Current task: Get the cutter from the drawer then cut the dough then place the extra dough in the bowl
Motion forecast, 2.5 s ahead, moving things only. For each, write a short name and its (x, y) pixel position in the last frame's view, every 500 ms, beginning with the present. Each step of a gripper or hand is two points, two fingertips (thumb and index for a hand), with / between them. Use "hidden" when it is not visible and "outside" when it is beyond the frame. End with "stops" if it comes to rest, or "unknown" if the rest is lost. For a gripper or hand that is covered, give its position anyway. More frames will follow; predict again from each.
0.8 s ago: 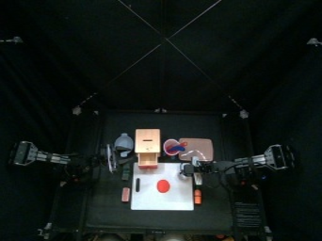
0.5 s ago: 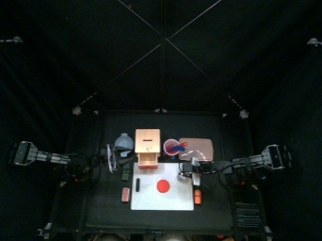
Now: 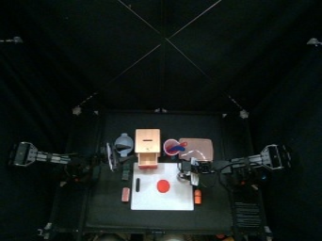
wooden drawer with red front: (148, 161) (148, 161) (148, 161) (148, 161) (147, 157) (146, 151)
left gripper: (135, 156)/(131, 147) (144, 142)/(141, 136) (148, 135)/(146, 129) (150, 132)/(147, 125) stops
right gripper: (179, 177)/(179, 173) (172, 174)/(173, 169) (165, 179)/(165, 174) (156, 180)/(156, 175) (148, 175)/(147, 171) (144, 168)/(143, 164)
hand on the left: outside outside (119, 238)/(116, 225) (122, 236)/(118, 221) (125, 234)/(120, 219) (126, 235)/(121, 220)

